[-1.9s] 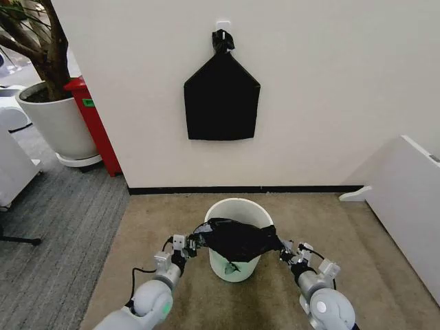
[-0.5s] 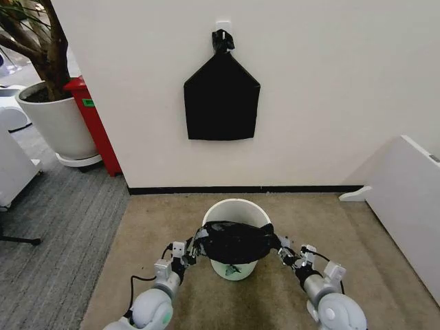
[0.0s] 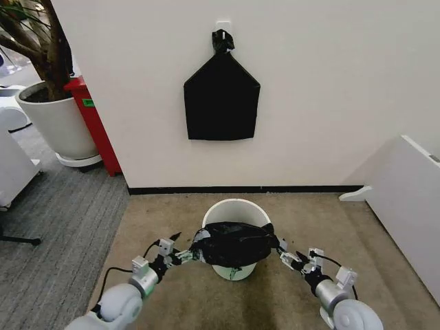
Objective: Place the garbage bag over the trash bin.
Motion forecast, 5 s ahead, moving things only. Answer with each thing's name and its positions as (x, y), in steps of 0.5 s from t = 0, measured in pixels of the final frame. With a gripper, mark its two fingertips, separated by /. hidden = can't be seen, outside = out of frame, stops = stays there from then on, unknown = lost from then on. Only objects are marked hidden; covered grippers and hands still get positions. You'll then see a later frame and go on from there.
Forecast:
robot's left gripper: (181, 234)/(197, 242) (178, 231)/(195, 244) (179, 230)/(190, 247) (174, 232)/(182, 250) (169, 220)/(180, 233) (171, 220)/(185, 230) (170, 230)/(180, 249) (169, 226)/(179, 244) (186, 209)/(197, 228) (199, 213)/(217, 231) (151, 196)/(178, 200)
robot's right gripper: (293, 250)/(276, 244) (298, 249)/(280, 243) (295, 247)/(277, 241) (298, 248)/(279, 241) (297, 246)/(279, 239) (303, 242)/(286, 234) (311, 231)/(293, 223) (307, 234)/(289, 226) (310, 228)/(290, 220) (313, 230)/(291, 222) (323, 188)/(299, 195)

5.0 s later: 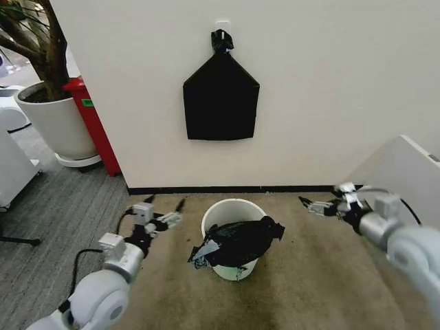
black garbage bag: (237, 243) (237, 243) (237, 243) (237, 243) (237, 240) (234, 232) (225, 221) (213, 213) (219, 215) (225, 220) (225, 226)
white trash bin: (235, 239) (235, 239) (235, 239) (235, 238) (235, 236) (233, 225) (229, 214) (225, 213) (232, 220) (236, 225) (236, 231)
robot's left gripper: (151, 196)/(178, 200) (114, 213)/(145, 212) (105, 217)/(138, 213) (108, 210)/(141, 207) (113, 211)/(145, 208) (113, 210)/(145, 207) (119, 211)/(150, 209) (124, 210)/(154, 208) stops
robot's right gripper: (323, 188)/(299, 195) (263, 173)/(245, 185) (250, 190)/(235, 202) (244, 199)/(231, 212) (243, 201)/(237, 207) (239, 204)/(239, 204) (248, 190)/(248, 190) (248, 199)/(248, 199) (260, 218)/(260, 218) (264, 228)/(264, 228) (265, 234)/(263, 232)

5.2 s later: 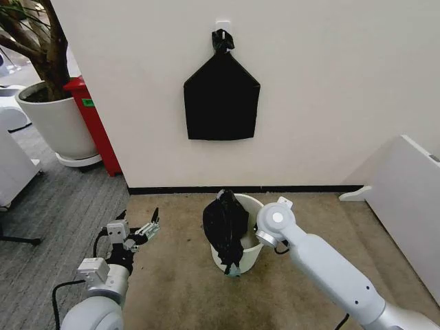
black garbage bag: (225, 228) (225, 228) (225, 228) (225, 228) (225, 228) (225, 228) (226, 228) (227, 228) (228, 224) (232, 214) (234, 196)
white trash bin: (236, 233) (237, 233) (238, 233) (238, 232) (238, 232) (238, 232) (238, 232) (238, 232) (240, 227) (246, 215) (252, 201)
robot's left gripper: (124, 212)/(154, 209) (133, 197)/(161, 195) (148, 200)/(175, 201) (173, 203)/(198, 203) (177, 198)/(202, 198) (191, 215)/(215, 216) (196, 220)/(218, 221) (202, 226)/(213, 227) (209, 231)/(209, 231) (211, 219)/(211, 219) (214, 192)/(214, 192)
robot's right gripper: (268, 236)/(261, 232) (288, 225)/(267, 214) (294, 204)/(267, 203) (305, 202)/(277, 201) (304, 207)/(277, 203) (305, 212)/(278, 207) (307, 215)/(280, 209) (308, 217)/(281, 211) (310, 218)/(283, 212) (309, 203)/(281, 196) (275, 197)/(248, 194)

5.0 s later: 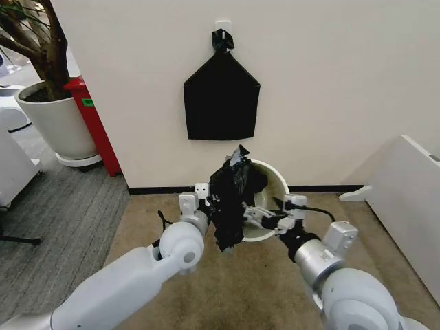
black garbage bag: (234, 196) (237, 195) (239, 195) (238, 195) (237, 196) (233, 196) (226, 195) (227, 194) (227, 193) (225, 191) (228, 188)
white trash bin: (252, 201) (254, 202) (257, 203) (255, 203) (252, 203) (245, 202) (241, 201) (243, 204) (242, 204) (239, 200) (239, 196)
robot's left gripper: (214, 192)/(214, 192) (221, 191)/(222, 191) (220, 190)/(220, 190) (220, 189)/(220, 189) (216, 190)/(217, 190) (210, 188)/(210, 188) (206, 188)/(206, 188) (210, 186)/(210, 186) (210, 183)/(210, 183) (207, 180)/(207, 180) (205, 179)/(205, 179)
robot's right gripper: (275, 197)/(248, 194) (253, 198)/(228, 193) (249, 199)/(237, 195) (245, 196)/(245, 196) (256, 198)/(256, 198) (272, 194)/(272, 194) (274, 181)/(274, 181) (256, 163)/(241, 165) (258, 163)/(233, 152) (266, 163)/(241, 156) (287, 165)/(261, 158)

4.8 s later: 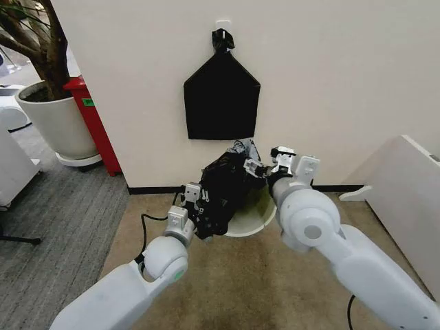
black garbage bag: (228, 188) (228, 188) (225, 192) (227, 195) (224, 198) (215, 197) (210, 189) (212, 185) (215, 186) (217, 183) (216, 182)
white trash bin: (240, 197) (236, 195) (229, 198) (230, 203) (227, 206) (220, 201) (217, 192) (219, 187) (222, 189) (224, 186) (223, 184)
robot's left gripper: (205, 179)/(205, 179) (202, 178)/(202, 178) (194, 180)/(194, 180) (195, 185)/(195, 185) (189, 190)/(189, 190) (186, 194)/(186, 194) (188, 192)/(188, 192) (188, 190)/(188, 190) (191, 190)/(191, 190) (193, 187)/(193, 187) (193, 185)/(193, 185)
robot's right gripper: (277, 164)/(252, 157) (296, 167)/(270, 161) (297, 170)/(271, 169) (293, 169)/(270, 169) (294, 168)/(272, 166) (298, 167)/(276, 160) (271, 219)/(246, 209) (232, 250)/(210, 240) (225, 239)/(203, 232) (219, 239)/(201, 231) (217, 238)/(211, 235)

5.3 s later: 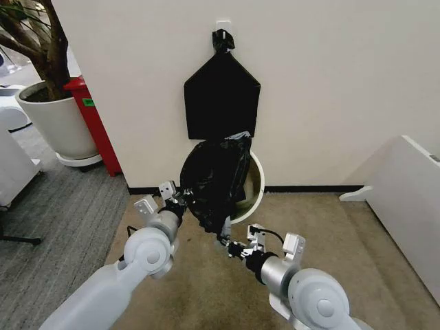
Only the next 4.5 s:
black garbage bag: (216, 181) (208, 180) (206, 184) (212, 187) (218, 188) (221, 188) (222, 186) (223, 184) (222, 187) (223, 189)
white trash bin: (223, 183) (213, 179) (211, 182) (216, 186) (222, 187) (225, 187) (226, 185) (228, 183) (227, 185) (226, 188)
robot's left gripper: (191, 185)/(192, 185) (183, 183)/(183, 183) (178, 184)/(178, 183) (185, 183)/(185, 183) (187, 181)/(187, 181) (190, 180)/(190, 180) (192, 179)/(192, 179) (194, 176)/(194, 176) (193, 181)/(193, 181) (196, 192)/(196, 192)
robot's right gripper: (220, 237)/(220, 237) (232, 242)/(232, 242) (258, 218)/(250, 216) (241, 193)/(218, 192) (246, 197)/(220, 192) (246, 198)/(226, 193) (239, 192)/(233, 191) (240, 188)/(239, 188) (232, 179)/(232, 180) (253, 165)/(253, 165)

